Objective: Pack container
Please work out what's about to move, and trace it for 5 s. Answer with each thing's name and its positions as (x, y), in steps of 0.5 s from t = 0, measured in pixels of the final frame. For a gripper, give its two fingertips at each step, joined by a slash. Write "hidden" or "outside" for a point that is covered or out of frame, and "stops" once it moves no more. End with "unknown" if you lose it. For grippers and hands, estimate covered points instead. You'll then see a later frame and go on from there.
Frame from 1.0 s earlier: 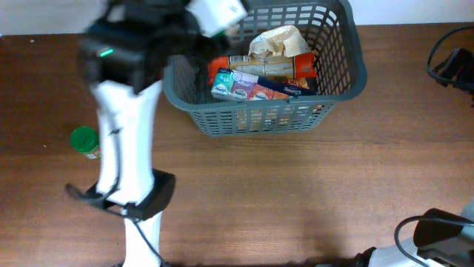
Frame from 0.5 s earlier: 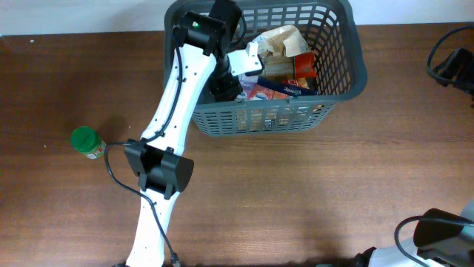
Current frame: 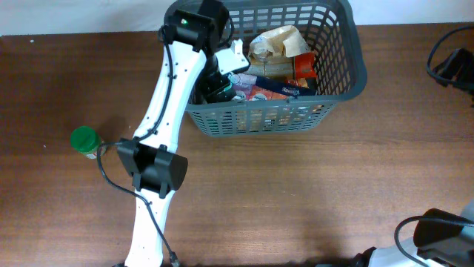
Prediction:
small jar with green lid: (88, 142) hidden (88, 142) (88, 142) (91, 143) (94, 143) (133, 98) (193, 19) hidden (200, 67) (200, 67)
robot's left gripper: (205, 76)/(226, 103) (104, 37)/(149, 49) (73, 122)/(99, 110) (78, 143)/(106, 132) (87, 153)/(113, 143) (91, 154)/(111, 146) (79, 103)/(100, 96) (181, 1)/(203, 28) (211, 40)/(222, 59) (194, 36)/(222, 61) (41, 37)/(93, 30)

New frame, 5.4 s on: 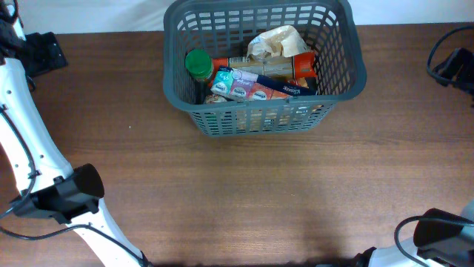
robot's left gripper: (13, 79)/(59, 61) (15, 79)/(60, 61) (15, 79)/(60, 61) (15, 80)/(60, 61) (15, 80)/(60, 61) (26, 76)/(71, 59) (84, 88)/(135, 80) (103, 154)/(147, 146) (121, 174)/(160, 168) stops
robot's right gripper: (436, 72)/outside (424, 70)/(464, 89) (386, 104)/(440, 103) (345, 163)/(384, 162) (341, 164)/(379, 163) stops

